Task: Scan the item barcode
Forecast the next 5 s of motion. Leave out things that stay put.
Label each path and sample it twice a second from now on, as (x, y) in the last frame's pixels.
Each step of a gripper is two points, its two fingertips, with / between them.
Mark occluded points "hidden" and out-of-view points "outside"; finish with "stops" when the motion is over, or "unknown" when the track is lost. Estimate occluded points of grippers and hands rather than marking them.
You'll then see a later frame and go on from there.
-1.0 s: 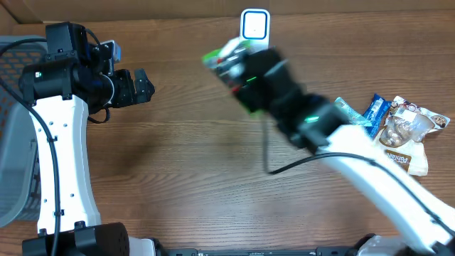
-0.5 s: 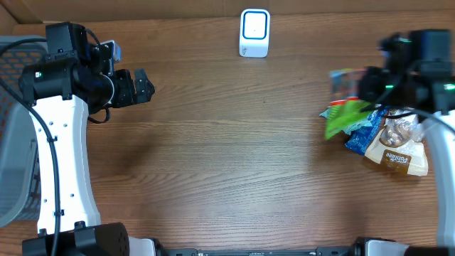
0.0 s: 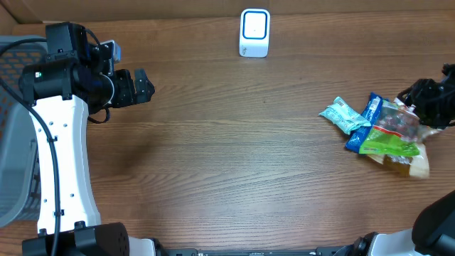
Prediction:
beige and brown snack pouch: (408, 139) (424, 151) stops
robot's left gripper: (114, 99)/(151, 90) (114, 99)/(150, 90) (114, 99)/(151, 90) (114, 99)/(151, 90) (114, 99)/(150, 90) (114, 99)/(150, 90) (114, 99)/(150, 90) (114, 99)/(150, 90) (114, 99)/(150, 90) (107, 74)/(150, 72) (120, 131)/(162, 132)
robot's right gripper: (398, 96)/(413, 109) (391, 85)/(404, 99) (340, 93)/(372, 91) (335, 115)/(370, 108) (354, 100)/(399, 94) (330, 143)/(368, 133) (326, 149)/(363, 141) stops

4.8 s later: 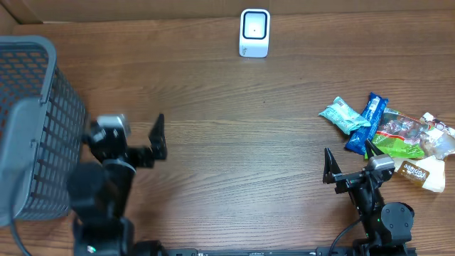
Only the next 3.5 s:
robot's left gripper: (115, 117)/(158, 118) (126, 141)/(167, 143) (131, 150)/(169, 150) stops

